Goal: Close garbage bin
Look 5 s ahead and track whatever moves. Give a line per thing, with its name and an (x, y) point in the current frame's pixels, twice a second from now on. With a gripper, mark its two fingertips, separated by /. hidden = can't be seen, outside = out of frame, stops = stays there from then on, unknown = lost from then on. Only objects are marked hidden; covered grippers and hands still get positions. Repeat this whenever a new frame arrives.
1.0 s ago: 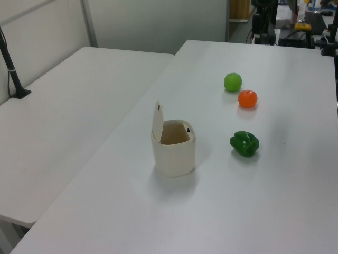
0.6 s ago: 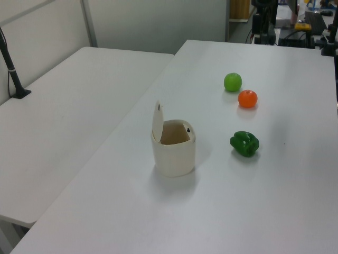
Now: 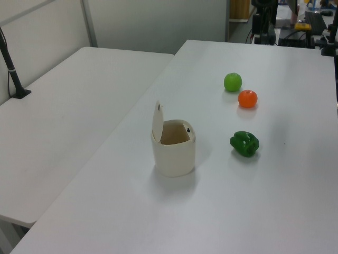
gripper: (265, 34)/(258, 44) (265, 34)/(258, 44) (265, 34)/(258, 44) (265, 34)/(258, 44) (264, 37)/(258, 45) (261, 44)/(261, 44) (244, 46)/(244, 46) (208, 45)/(208, 45) (176, 58)/(176, 58) (161, 80)/(161, 80) (152, 101)/(152, 102)

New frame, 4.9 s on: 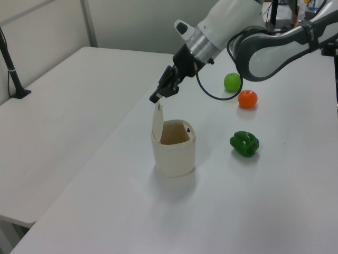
cream garbage bin lid: (158, 122) (158, 122) (163, 123) (169, 127) (172, 130) stops
gripper: (152, 100)/(152, 100) (152, 104)/(152, 104) (164, 107)/(164, 107) (175, 113)/(175, 114) (179, 122)/(179, 122) (180, 129)/(180, 129) (180, 129)/(180, 130) (186, 124)/(186, 124) (212, 80)/(212, 80) (244, 51)/(244, 51) (253, 49)/(252, 50)

